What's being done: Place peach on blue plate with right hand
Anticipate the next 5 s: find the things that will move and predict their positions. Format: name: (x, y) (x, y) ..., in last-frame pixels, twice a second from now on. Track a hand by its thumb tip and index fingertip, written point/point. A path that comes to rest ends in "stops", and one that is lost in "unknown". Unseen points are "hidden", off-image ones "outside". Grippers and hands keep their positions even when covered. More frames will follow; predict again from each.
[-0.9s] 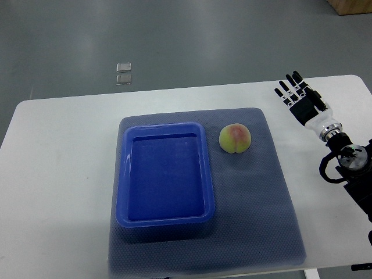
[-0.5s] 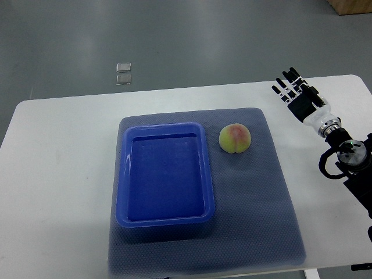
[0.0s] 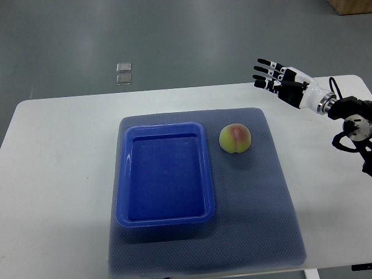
yellow-red peach: (235, 138) (235, 138) (235, 138) (236, 135) (243, 115) (249, 96) (223, 94) (173, 135) (160, 162) (158, 167) (159, 167)
black and white robot hand: (273, 85)/(259, 60) (254, 121)/(235, 88) (246, 136)/(229, 103) (242, 144)/(226, 112) (246, 126)/(230, 97) (251, 108)/(234, 83) (225, 107)/(206, 82) (175, 146)/(156, 125) (161, 173)/(144, 153) (170, 165)/(148, 134) (223, 53)/(207, 28)

